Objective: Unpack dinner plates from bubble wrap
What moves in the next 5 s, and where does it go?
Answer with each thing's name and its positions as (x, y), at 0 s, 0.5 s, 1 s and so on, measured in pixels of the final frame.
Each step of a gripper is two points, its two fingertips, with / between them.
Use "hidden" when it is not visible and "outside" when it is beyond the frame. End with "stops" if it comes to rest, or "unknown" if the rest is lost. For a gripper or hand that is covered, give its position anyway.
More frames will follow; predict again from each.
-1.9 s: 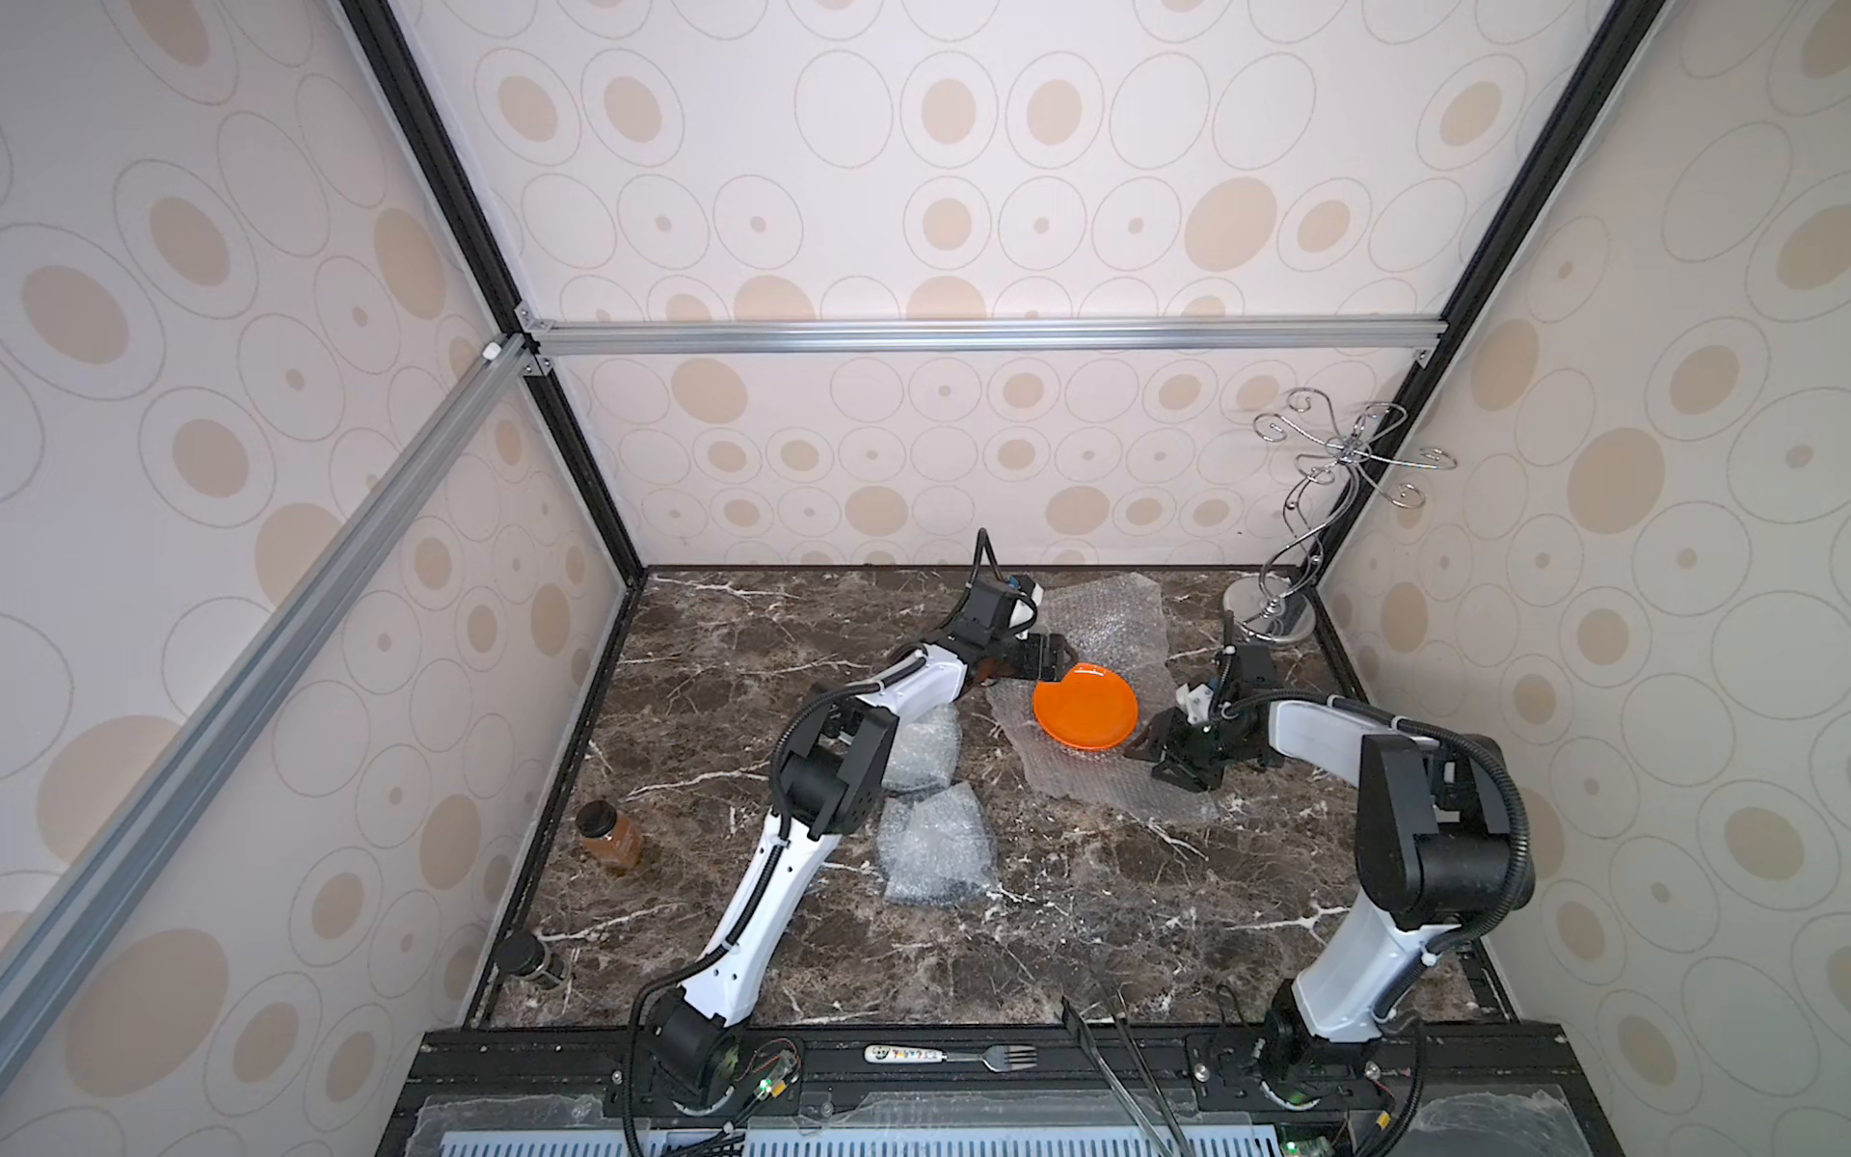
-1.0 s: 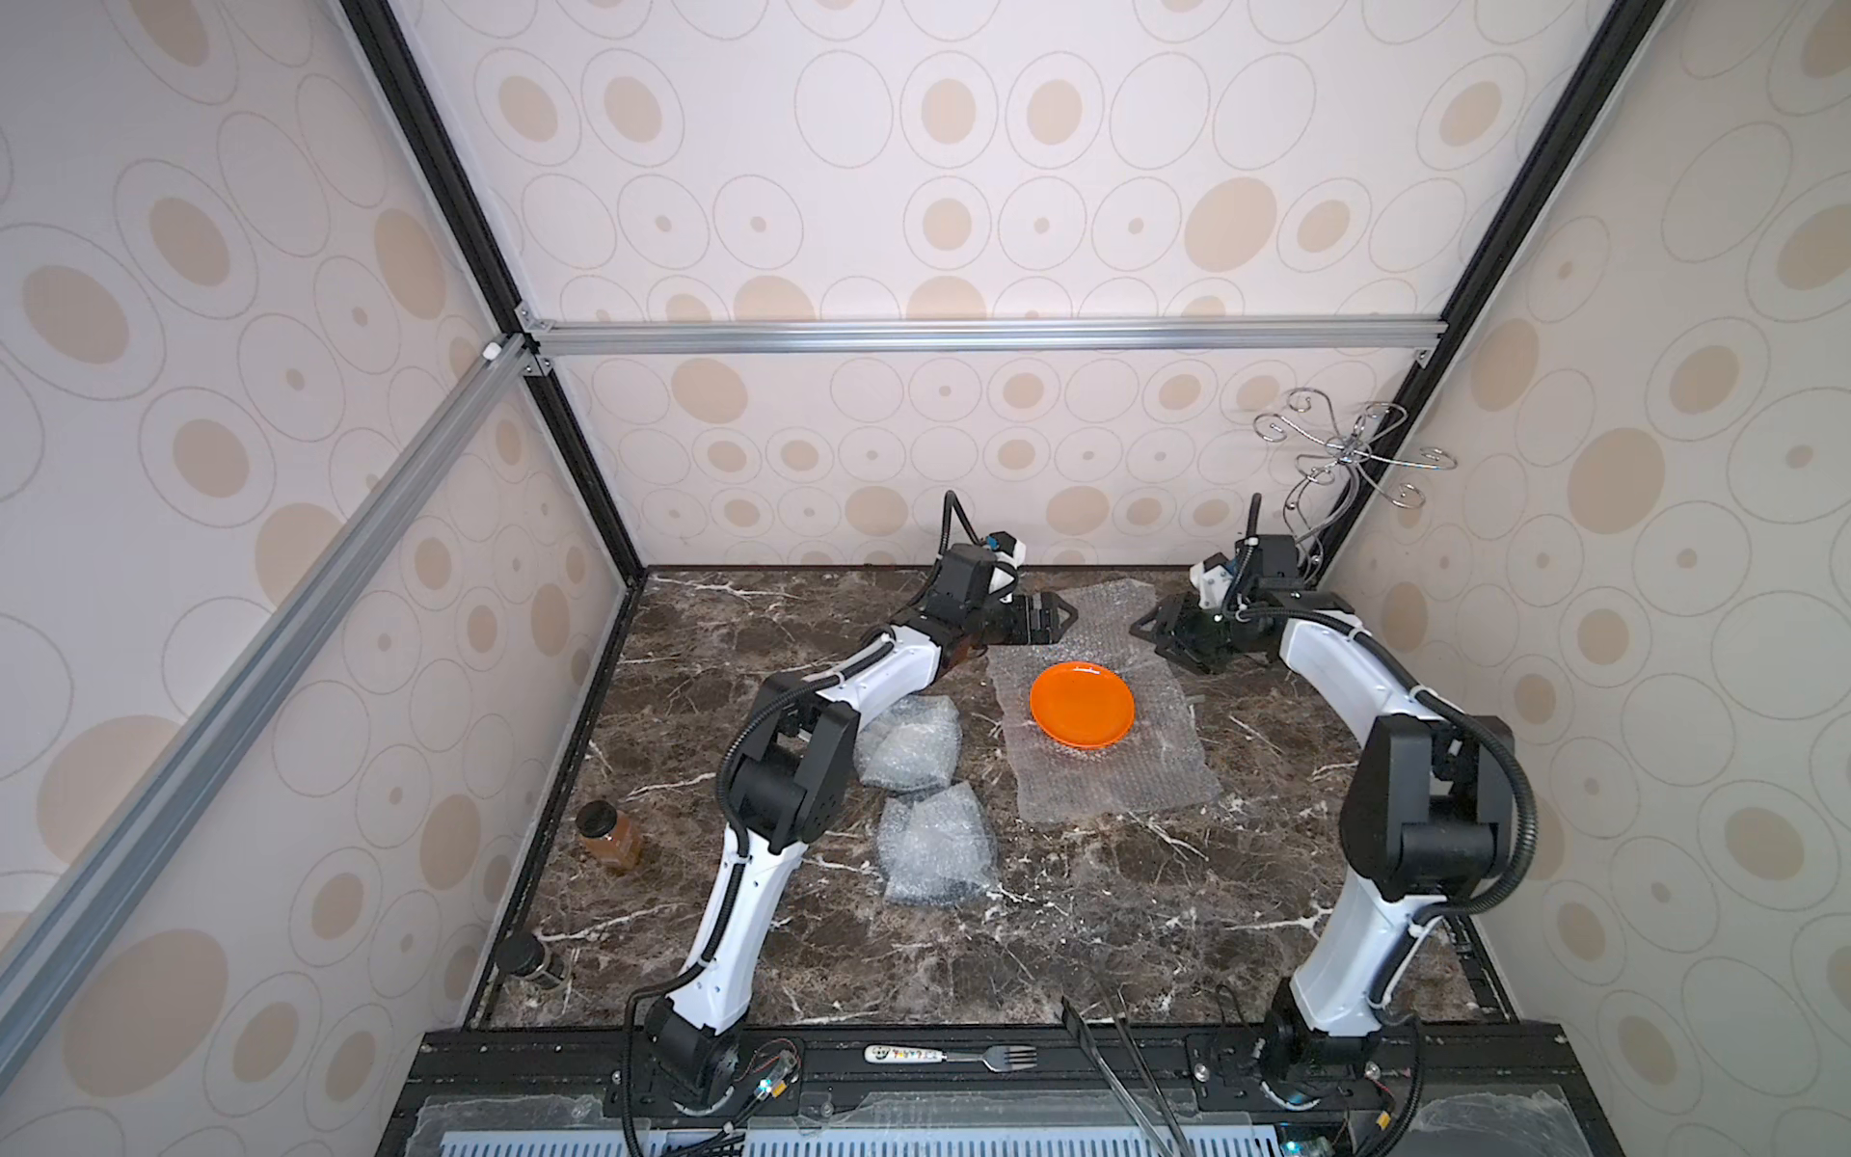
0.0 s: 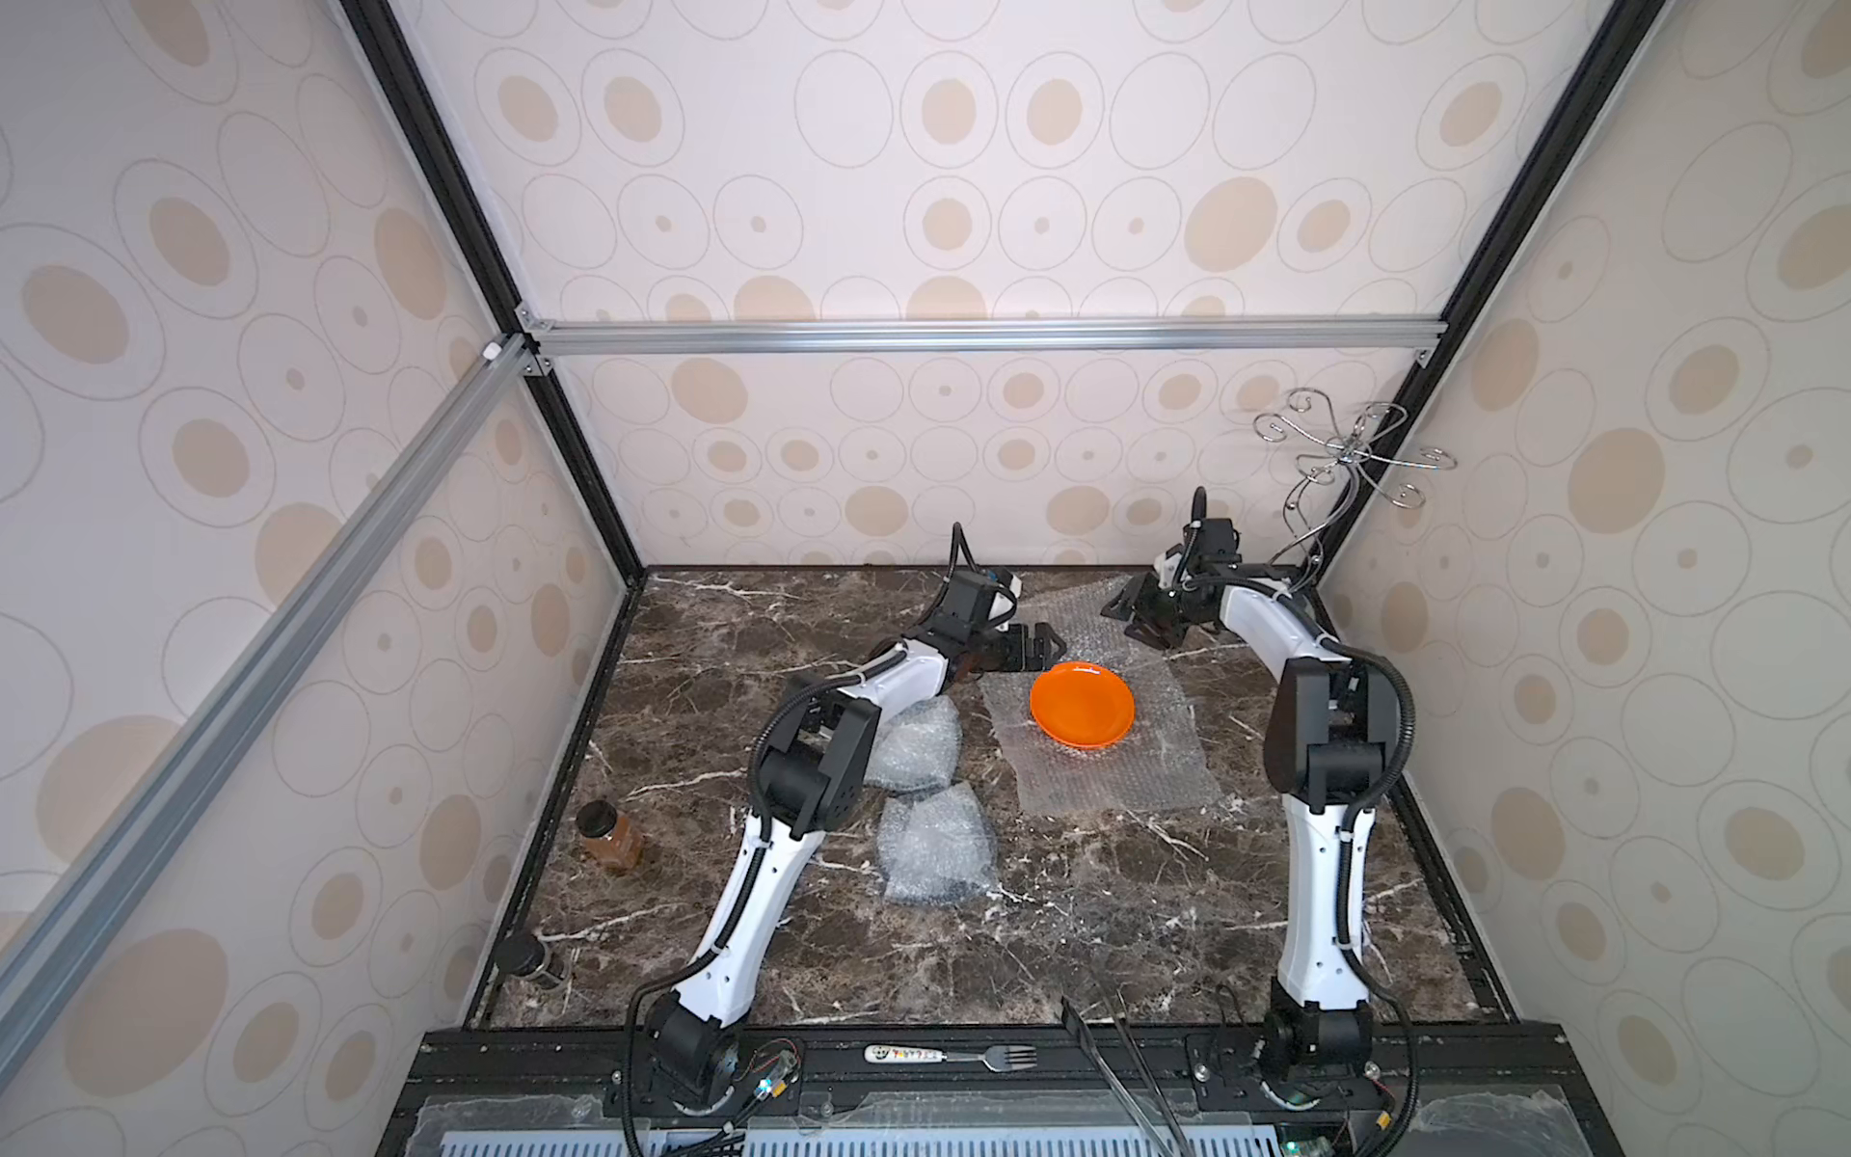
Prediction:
robot's left gripper: (1012, 649)/(1062, 646) (1003, 663)/(1054, 661) (1000, 668)/(1050, 665) (1001, 622)/(1054, 617) (976, 670)/(1033, 660) (965, 710)/(1022, 699) stops
robot's right gripper: (1108, 606)/(1130, 623) (1108, 610)/(1130, 627) (1117, 619)/(1139, 636) (1127, 591)/(1155, 610) (1111, 681)/(1148, 704) (1106, 710)/(1141, 734) (1102, 710)/(1149, 743) (1108, 709)/(1134, 729) (1112, 711)/(1129, 724) (1113, 711)/(1123, 720) (1115, 711)/(1117, 713)

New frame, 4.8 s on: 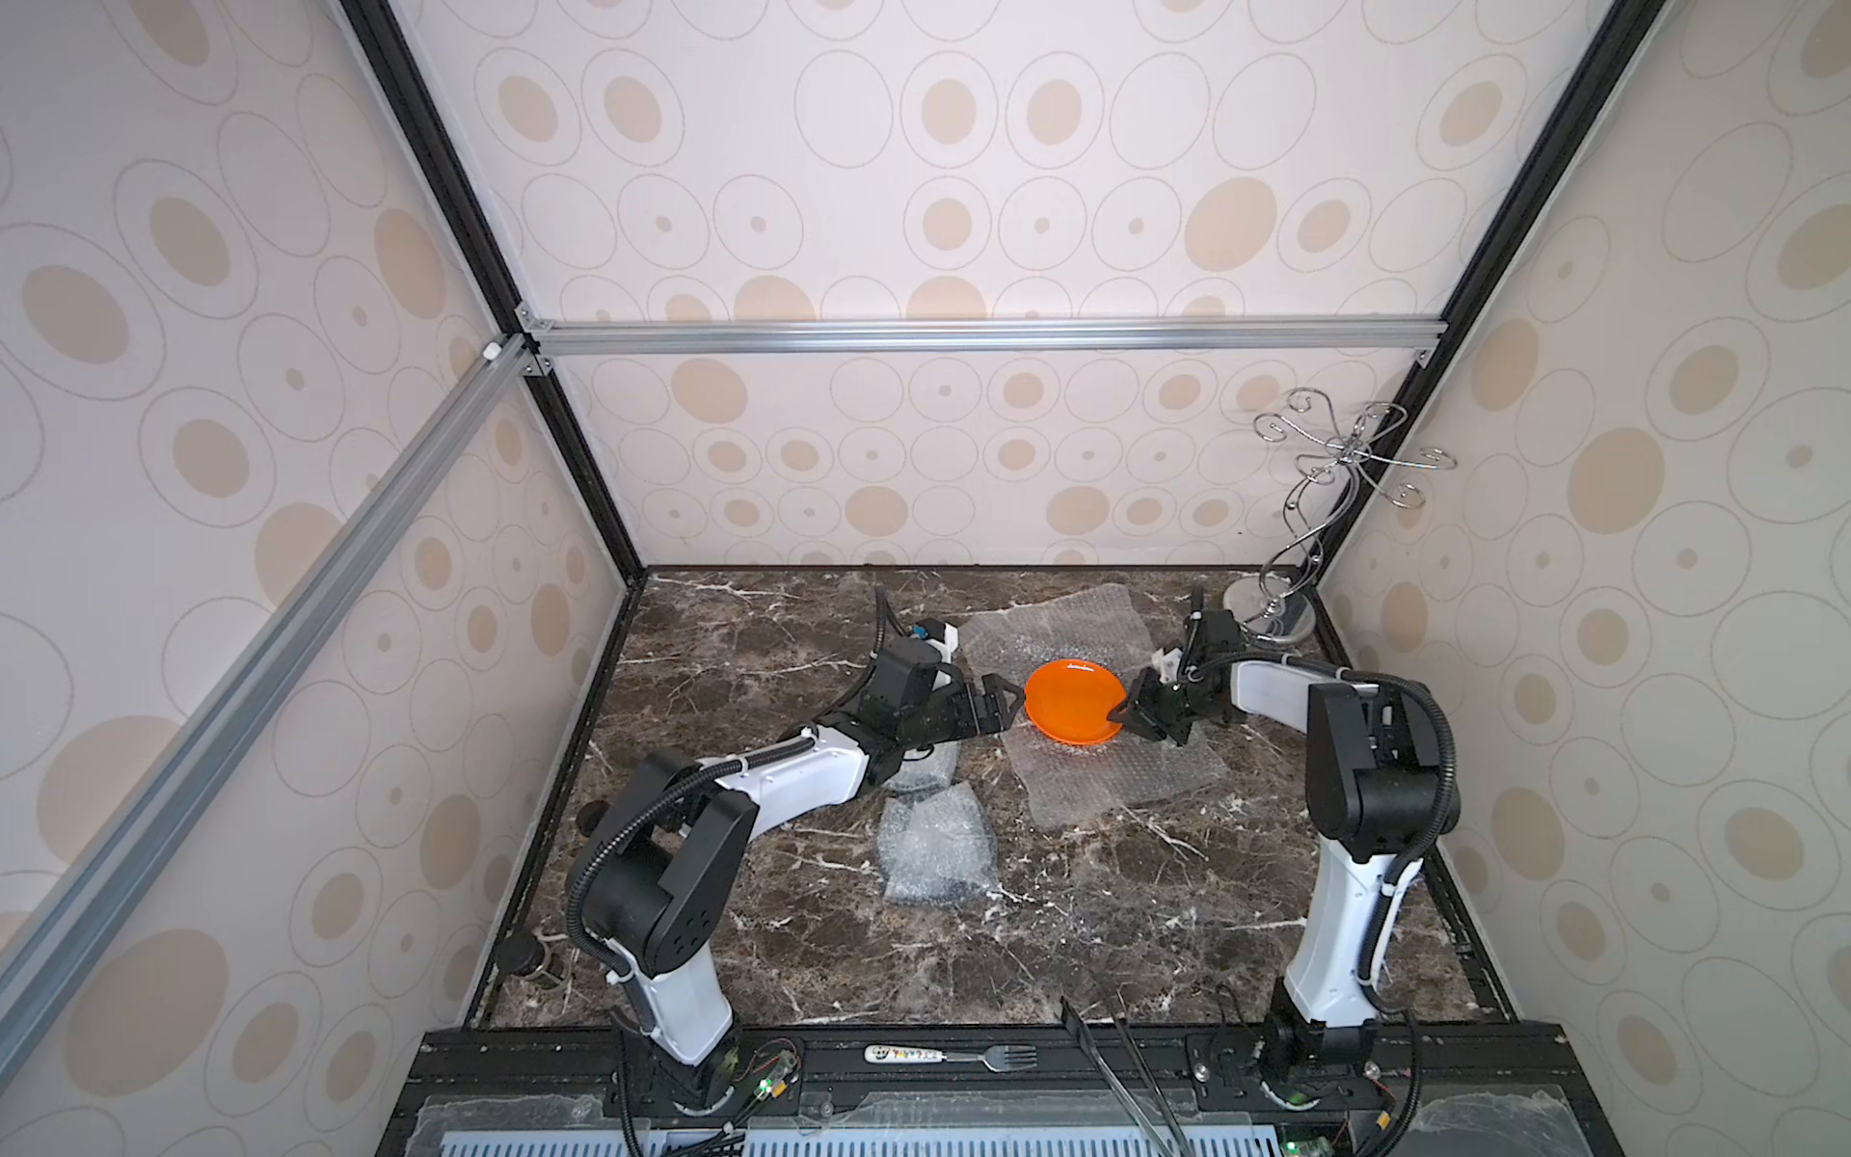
orange plate: (1076, 700) (1072, 697) (1087, 694) (1125, 692) (1193, 698) (1234, 711) (1253, 715) stops
robot's right gripper: (1114, 713)/(1121, 718) (1116, 710)/(1118, 711) (1132, 702)/(1133, 703) (1166, 706)/(1167, 707) (1246, 725)/(1247, 726) (1284, 736)/(1285, 738) (1305, 743)/(1305, 745) (1307, 743)/(1310, 753) (1293, 741)/(1308, 776) (1258, 702)/(1292, 751) (1230, 701)/(1255, 743)

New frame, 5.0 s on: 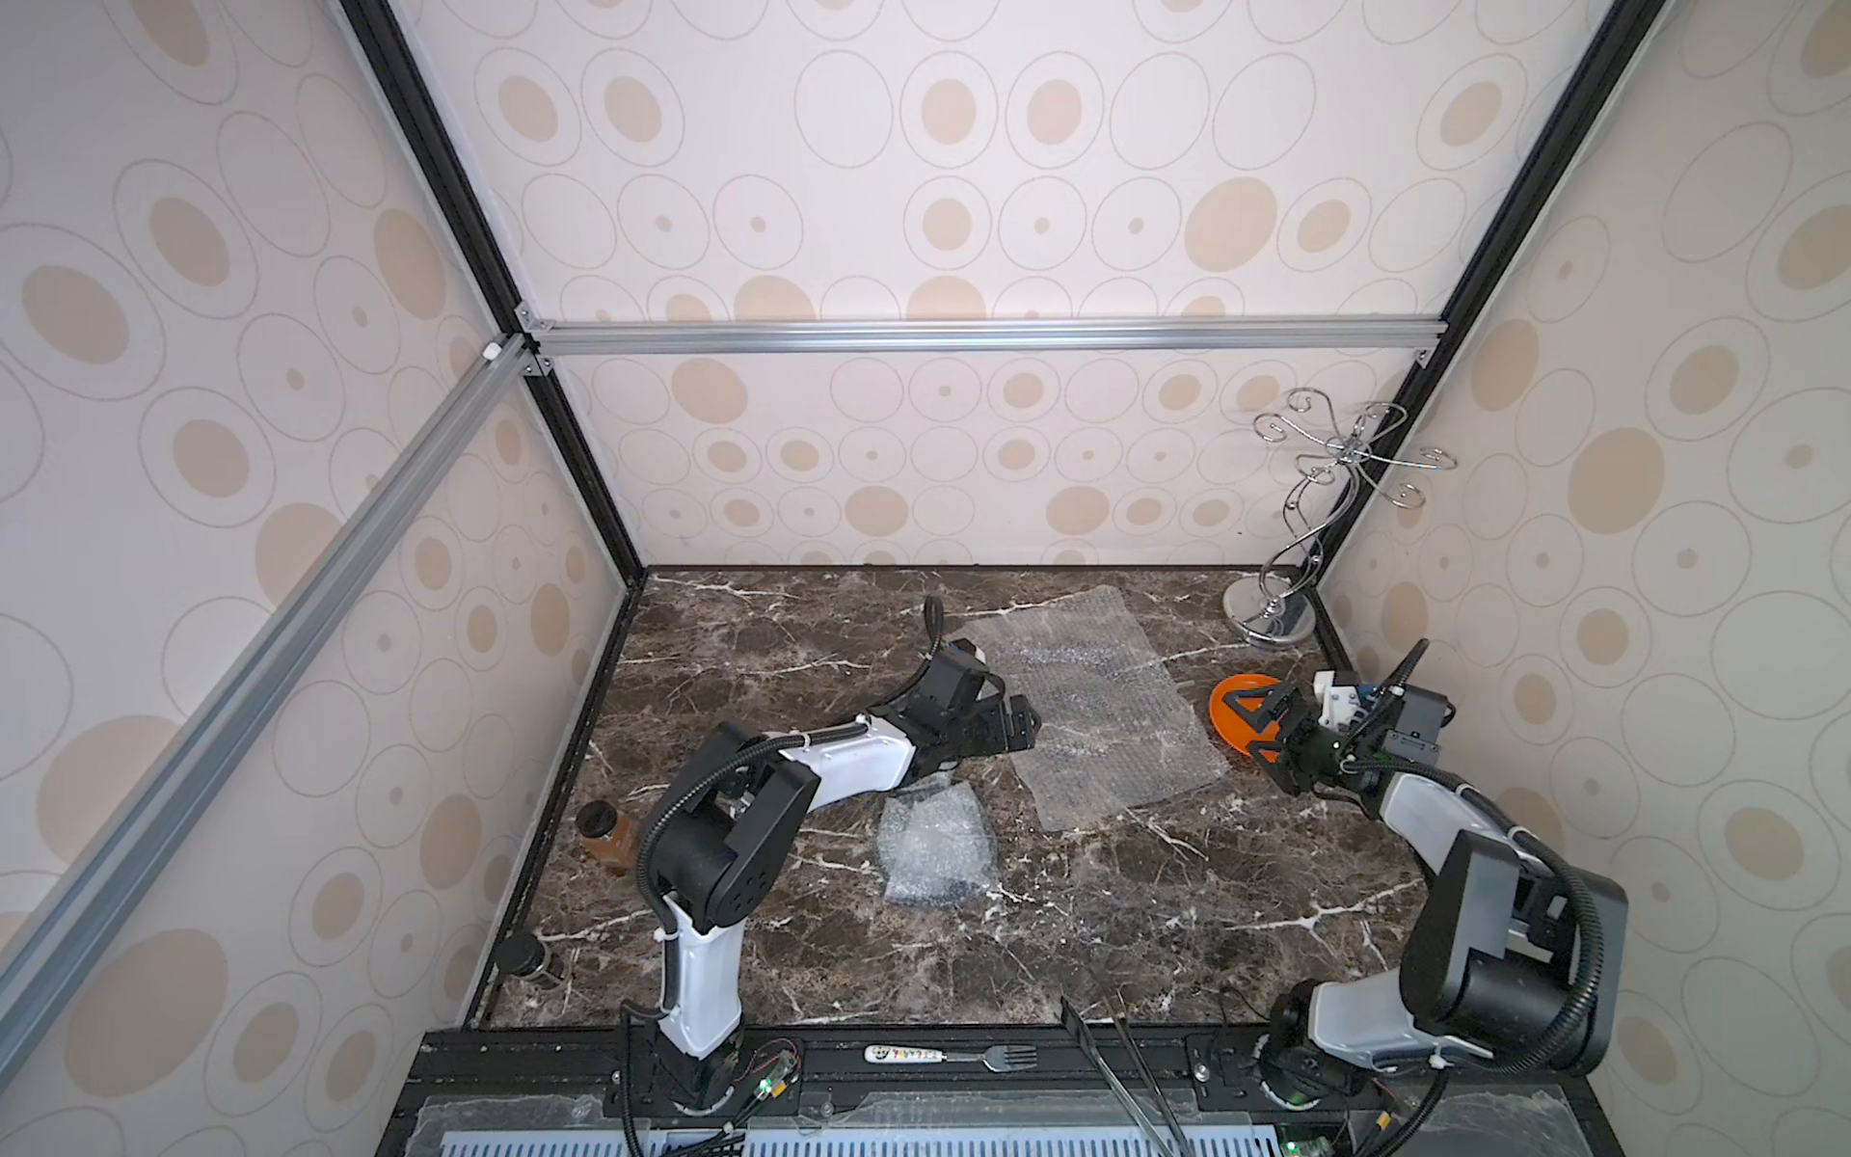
clear bubble wrap sheet: (1090, 706) (1090, 706) (1090, 706) (1090, 703) (1063, 687) (964, 671) (860, 655) (820, 660) (784, 667) (755, 671) (753, 671)
robot's left gripper: (979, 733)/(1040, 723) (985, 738)/(1045, 728) (999, 737)/(1034, 732) (1012, 727)/(1017, 727) (995, 688)/(997, 688) (899, 658)/(901, 657) (785, 664)/(788, 663) (721, 683)/(724, 682) (680, 666)/(682, 666) (651, 660)/(704, 659) (679, 641)/(752, 624)
robot's right gripper: (1232, 699)/(1256, 742) (1222, 723)/(1262, 761) (1231, 733)/(1274, 767) (1226, 741)/(1264, 775) (1214, 739)/(1250, 769) (1207, 738)/(1242, 769) (1208, 737)/(1243, 769) (1209, 737)/(1244, 769) (1209, 742)/(1246, 774) (1210, 743)/(1249, 775) (1160, 735)/(1205, 757)

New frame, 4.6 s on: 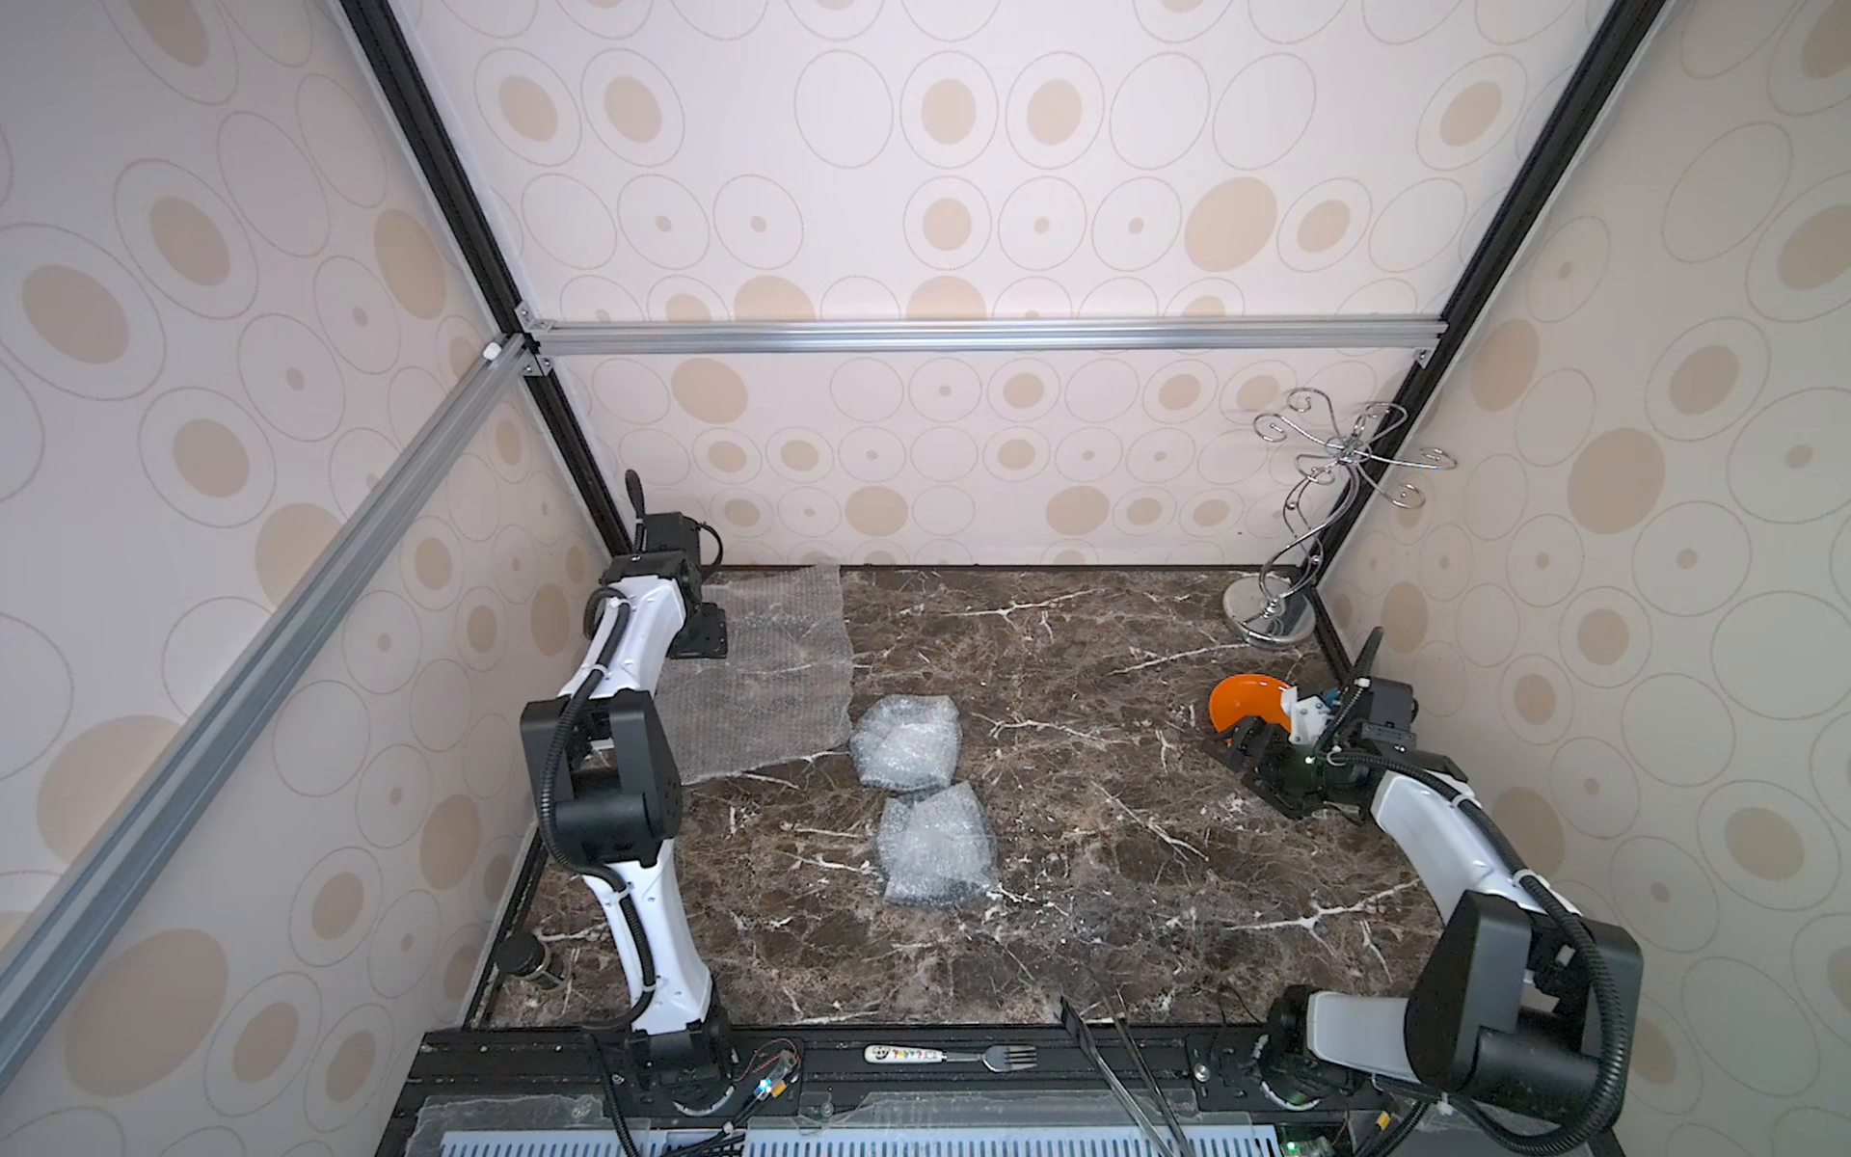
clear bubble wrap sheet: (934, 845) (934, 845) (934, 845) (934, 845) (934, 845) (934, 845) (937, 845) (956, 841) (992, 832) (1010, 821) (1012, 821)
robot's left gripper: (642, 651)/(703, 649) (706, 656)/(774, 633) (785, 710)/(840, 683) (820, 779)/(875, 755) (860, 852)/(904, 840) (868, 861)/(909, 850) (882, 861)/(910, 853) (912, 858)/(920, 855) (949, 834)/(953, 833) (964, 824)/(967, 823) (965, 824)/(969, 823)
robot's right gripper: (1208, 744)/(1247, 775) (1134, 727)/(1179, 746) (991, 716)/(1027, 721) (966, 775)/(1004, 779) (966, 842)/(1002, 846) (956, 838)/(984, 841) (964, 838)/(980, 839) (974, 835)/(1005, 836) (1008, 824)/(1056, 821) (1004, 820)/(1054, 814) (989, 814)/(1032, 807)

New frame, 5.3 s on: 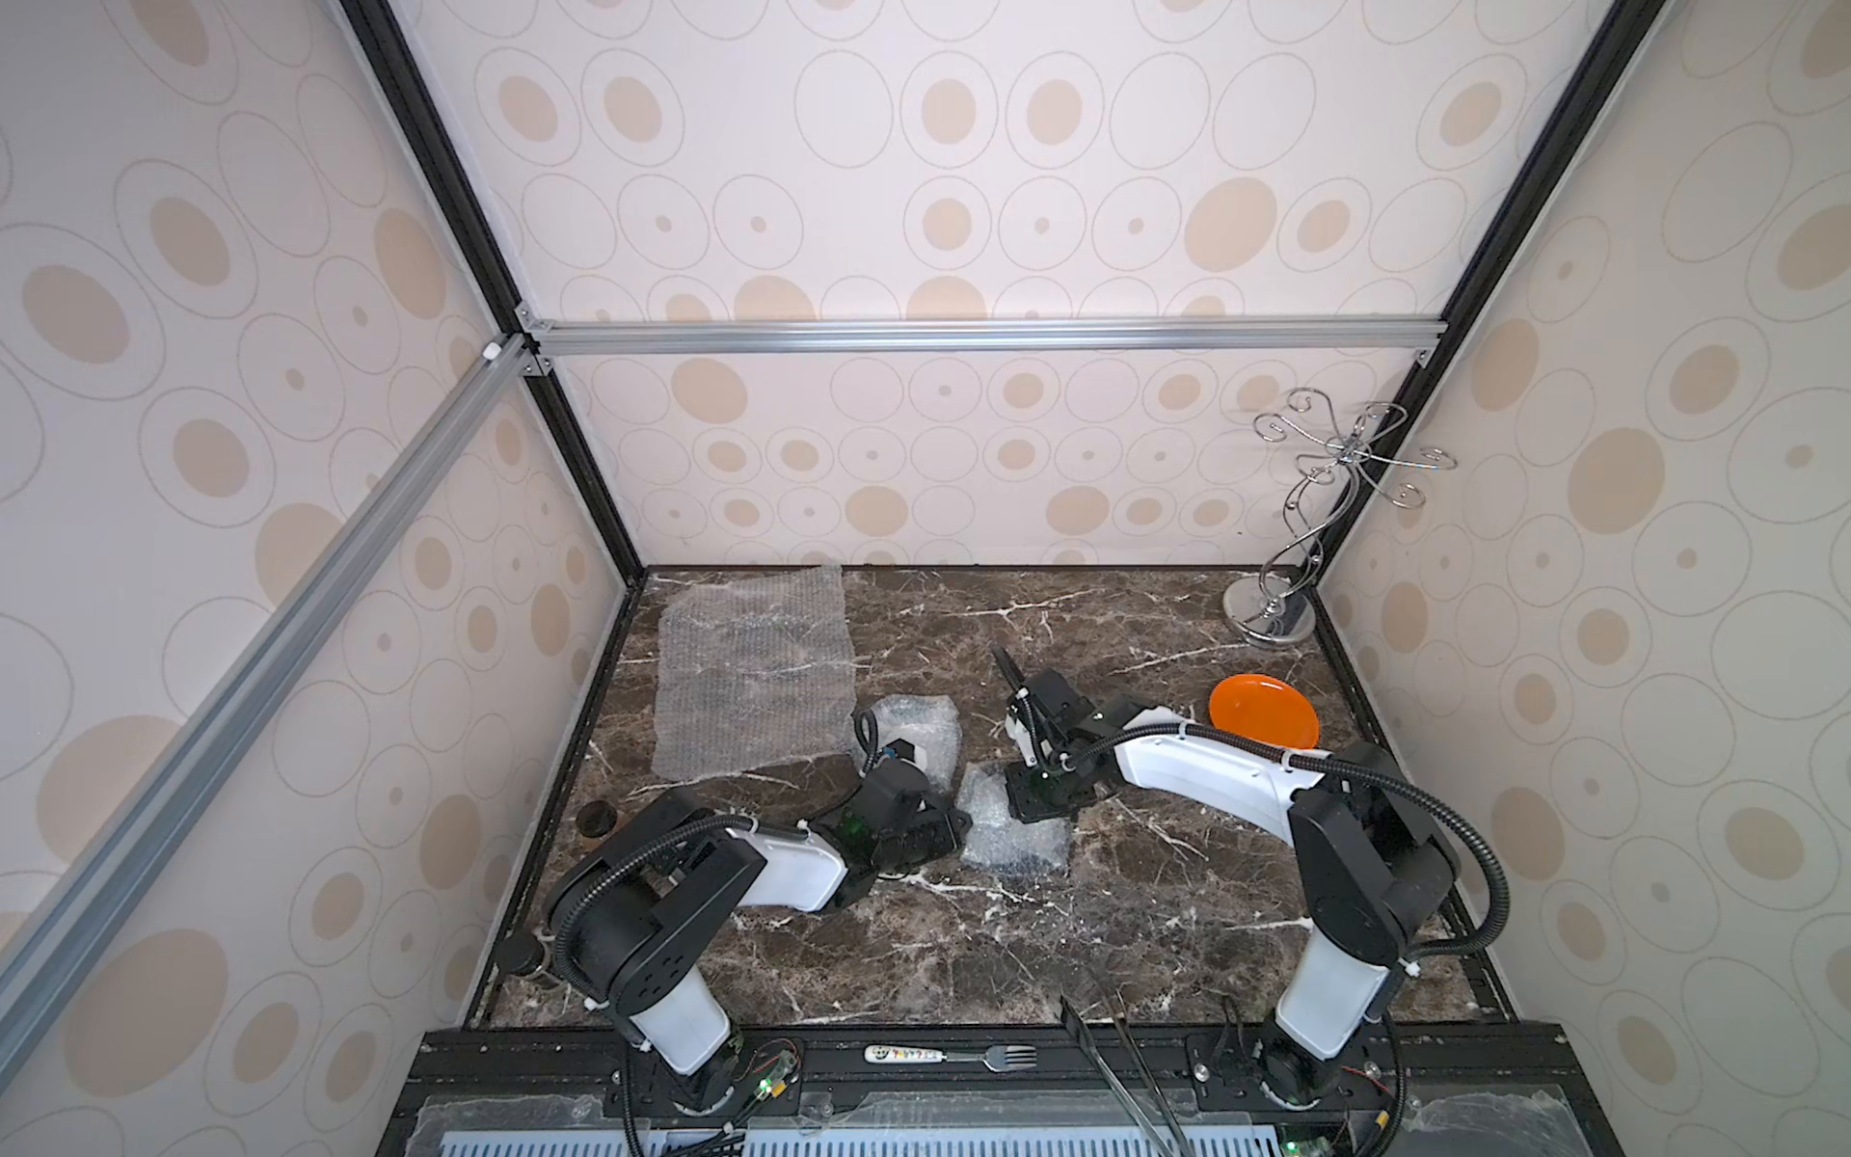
clear bubble wrap sheet: (1012, 821) (1028, 813) (1044, 804) (1044, 794) (1045, 790) (1048, 790) (1051, 789) (1057, 787) stops
robot's left gripper: (965, 824)/(969, 823) (967, 820)/(970, 819) (975, 811)/(978, 810) (982, 801)/(985, 799) (985, 796)/(993, 793) (973, 793)/(1008, 783) (977, 776)/(1025, 773) (995, 769)/(1036, 774) (1006, 766)/(1031, 770) (1024, 762)/(1031, 763) (1041, 747)/(1045, 748)
robot's right gripper: (1005, 810)/(1022, 807) (1038, 799)/(1038, 799) (1114, 797)/(1135, 801) (1085, 769)/(1111, 768) (1037, 795)/(1061, 793) (1063, 784)/(1088, 784) (1081, 780)/(1105, 782) (1089, 788)/(1112, 792) (1089, 792)/(1112, 797) (1090, 790)/(1112, 795) (1101, 767)/(1122, 773)

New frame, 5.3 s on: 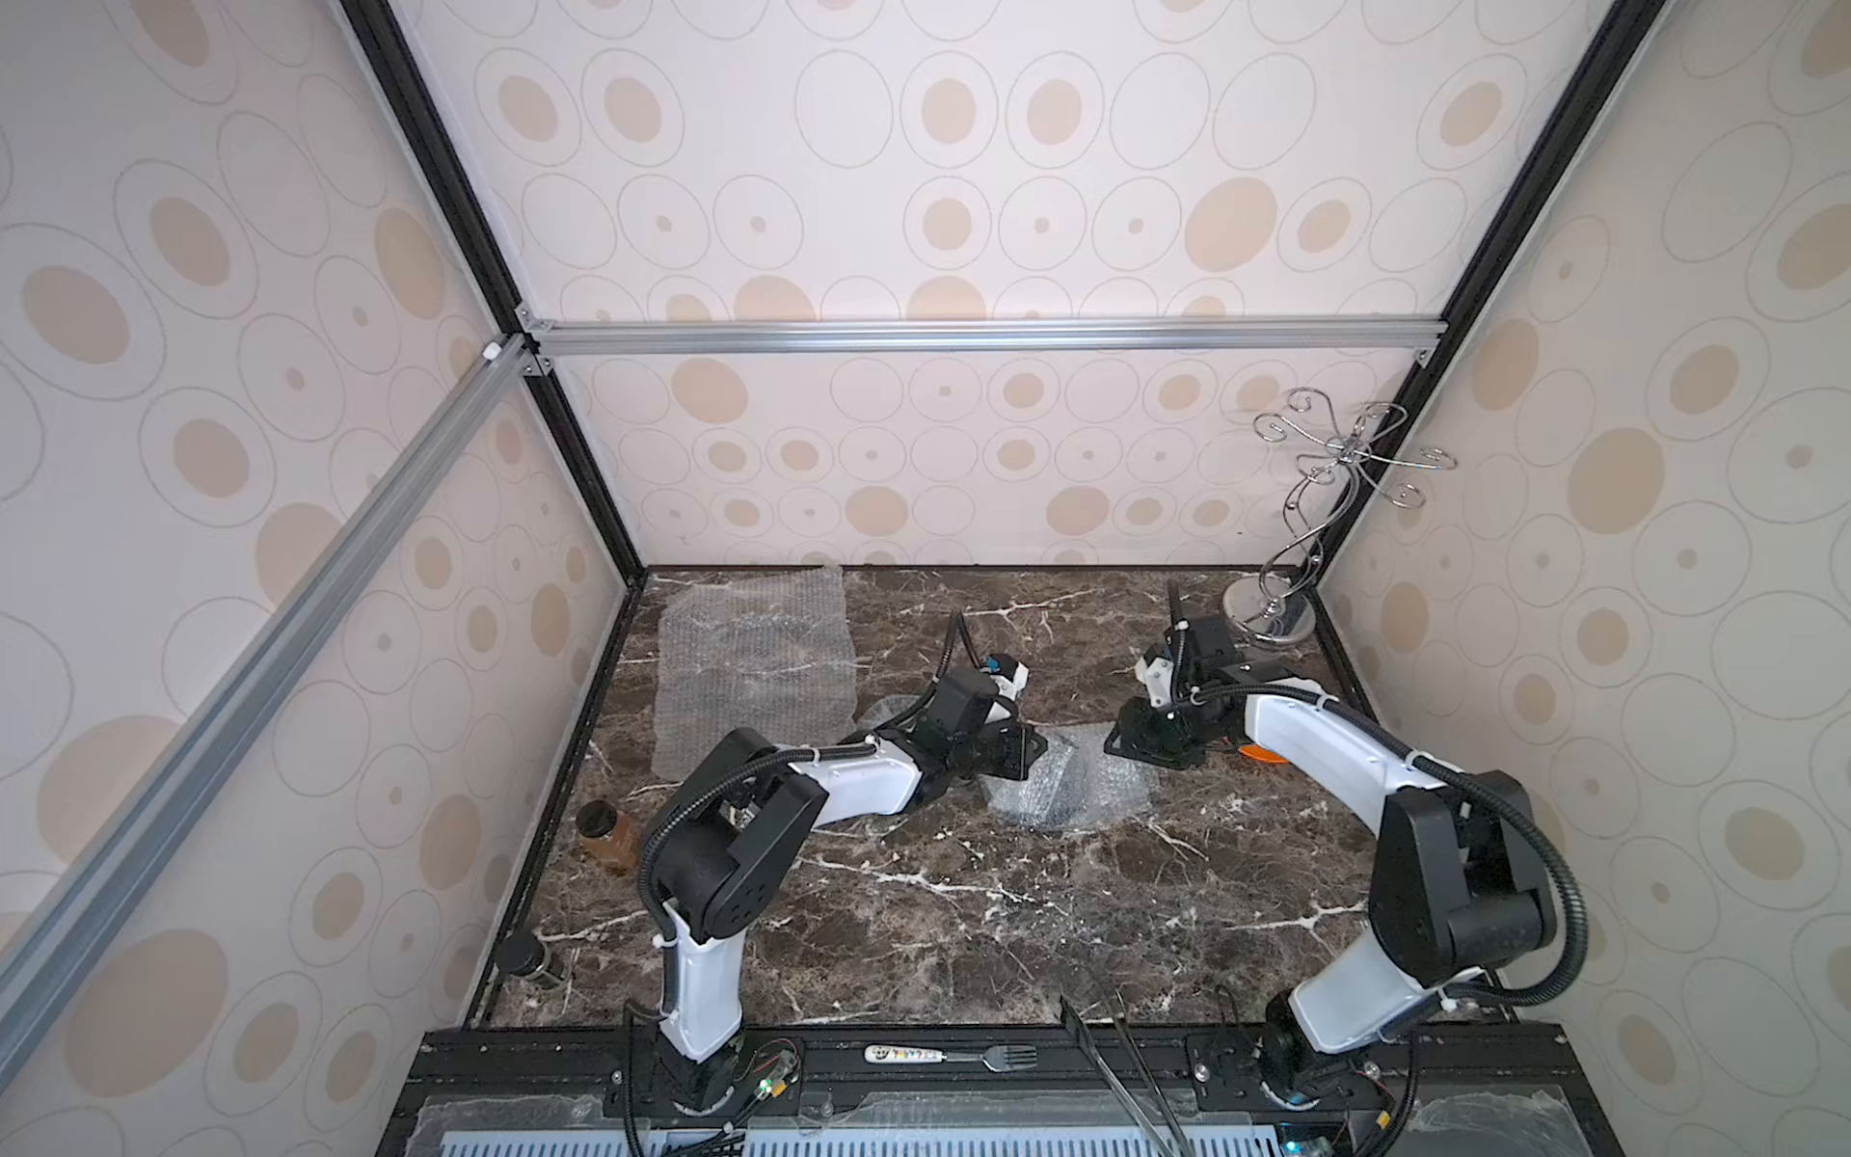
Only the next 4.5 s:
clear bubble wrap sheet: (1070, 775) (1070, 775) (1068, 777) (1064, 782) (1068, 808) (1072, 820) stops
robot's left gripper: (1042, 746)/(1048, 747) (1026, 769)/(1035, 771) (1024, 795)/(1039, 801) (999, 809)/(1047, 826) (993, 798)/(1044, 810) (1012, 805)/(1060, 810) (1019, 841)/(1067, 846) (1016, 850)/(1070, 859) (1016, 785)/(1082, 801) (1014, 768)/(1082, 789)
robot's right gripper: (1106, 744)/(1132, 750) (1109, 705)/(1136, 711) (1088, 686)/(1114, 690) (1058, 761)/(1085, 762) (1058, 852)/(1085, 852) (1062, 870)/(1089, 872) (1076, 849)/(1102, 853) (1102, 816)/(1128, 823) (1098, 764)/(1128, 774) (1113, 745)/(1168, 772)

